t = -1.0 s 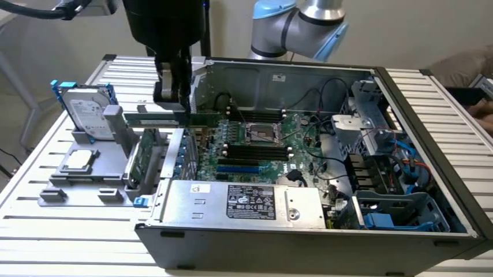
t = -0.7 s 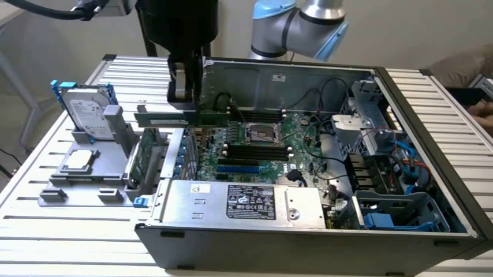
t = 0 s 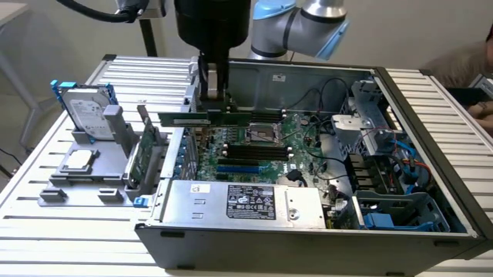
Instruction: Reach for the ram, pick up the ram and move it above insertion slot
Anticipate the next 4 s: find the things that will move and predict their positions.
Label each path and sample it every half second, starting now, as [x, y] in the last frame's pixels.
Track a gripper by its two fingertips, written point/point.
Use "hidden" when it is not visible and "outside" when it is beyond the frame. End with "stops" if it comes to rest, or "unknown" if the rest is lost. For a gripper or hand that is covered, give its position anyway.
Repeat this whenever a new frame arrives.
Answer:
green RAM stick: [205, 119] [223, 118] [236, 115] [242, 111] [247, 106] [252, 102] [257, 98] [261, 97] [264, 96]
gripper: [220, 117]/[220, 119] [235, 117]/[235, 118] [248, 115]/[248, 116] [256, 111]/[256, 112] [262, 107]/[262, 108] [266, 101]/[266, 102] [269, 96]/[269, 97] [273, 95]/[273, 96] [276, 95]/[276, 96]

